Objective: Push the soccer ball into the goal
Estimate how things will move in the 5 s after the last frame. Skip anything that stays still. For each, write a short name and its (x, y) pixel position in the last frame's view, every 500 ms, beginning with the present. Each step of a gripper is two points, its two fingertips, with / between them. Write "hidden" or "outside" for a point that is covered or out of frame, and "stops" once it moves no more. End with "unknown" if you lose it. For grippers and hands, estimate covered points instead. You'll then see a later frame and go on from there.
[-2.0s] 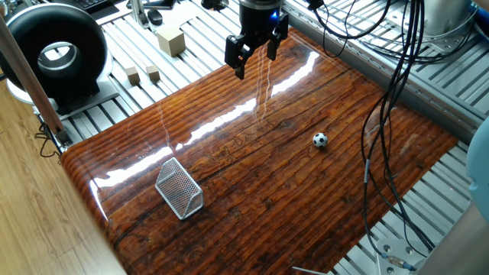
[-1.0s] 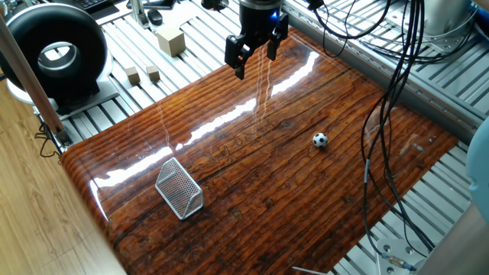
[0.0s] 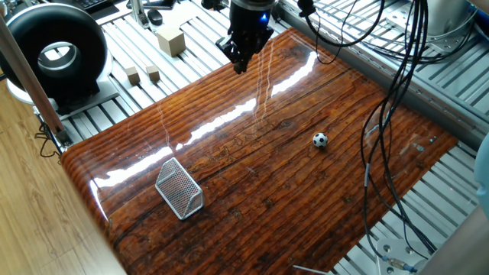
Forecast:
gripper: (239, 71)/(239, 71) (243, 71)/(243, 71) (247, 73)/(248, 72) (252, 79)/(253, 79) (263, 86)/(263, 86) (270, 89)/(270, 89) (260, 98)/(260, 98) (271, 100)/(271, 100) (310, 105)/(310, 105) (337, 109)/(337, 109) (339, 120)/(339, 119)

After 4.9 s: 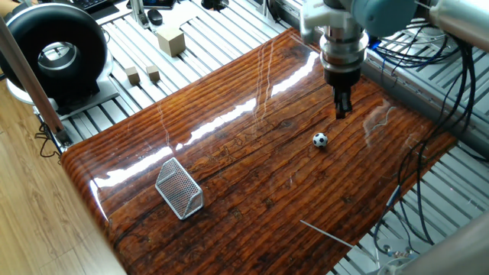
small black and white soccer ball: (320, 140) (320, 140) (320, 140) (320, 140) (319, 140) (306, 146) (295, 147) (286, 146) (272, 148) (262, 150) (259, 150)
gripper: (339, 117)/(339, 117) (336, 121)/(336, 121) (332, 127)/(332, 126) (330, 131)/(330, 130) (330, 135)/(329, 134) (318, 139)/(318, 139) (312, 139)/(312, 139) (301, 144)/(301, 144) (290, 141)/(290, 141) (283, 135)/(283, 135) (275, 142)/(275, 142)

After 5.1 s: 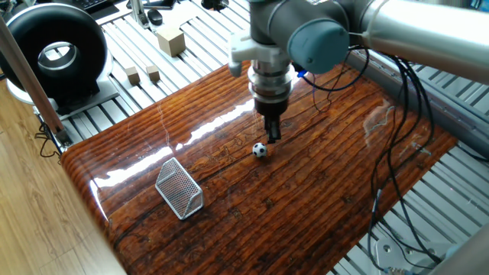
small black and white soccer ball: (259, 150) (253, 154) (247, 157) (248, 157) (241, 158) (222, 160) (209, 158) (199, 158) stops
gripper: (271, 143)/(271, 142) (257, 145)/(257, 144) (259, 142)/(259, 142) (263, 151)/(263, 151) (253, 156)/(253, 156) (247, 153)/(247, 153) (244, 142)/(244, 142) (243, 139)/(243, 139) (260, 140)/(260, 139) (251, 139)/(251, 139) (212, 139)/(213, 138)

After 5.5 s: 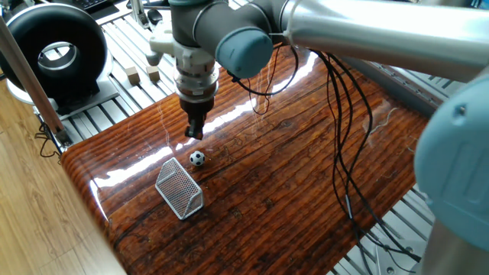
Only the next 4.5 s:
small black and white soccer ball: (197, 158) (197, 158) (197, 158) (197, 158) (195, 167) (191, 183) (188, 198) (185, 203) (184, 202) (182, 201)
gripper: (198, 139)/(198, 138) (199, 144)/(199, 144) (201, 147)/(201, 147) (203, 151)/(204, 151) (203, 151)/(203, 150) (198, 158)/(199, 158) (185, 172)/(185, 172) (189, 169)/(190, 169) (196, 159)/(196, 158) (205, 122)/(205, 122)

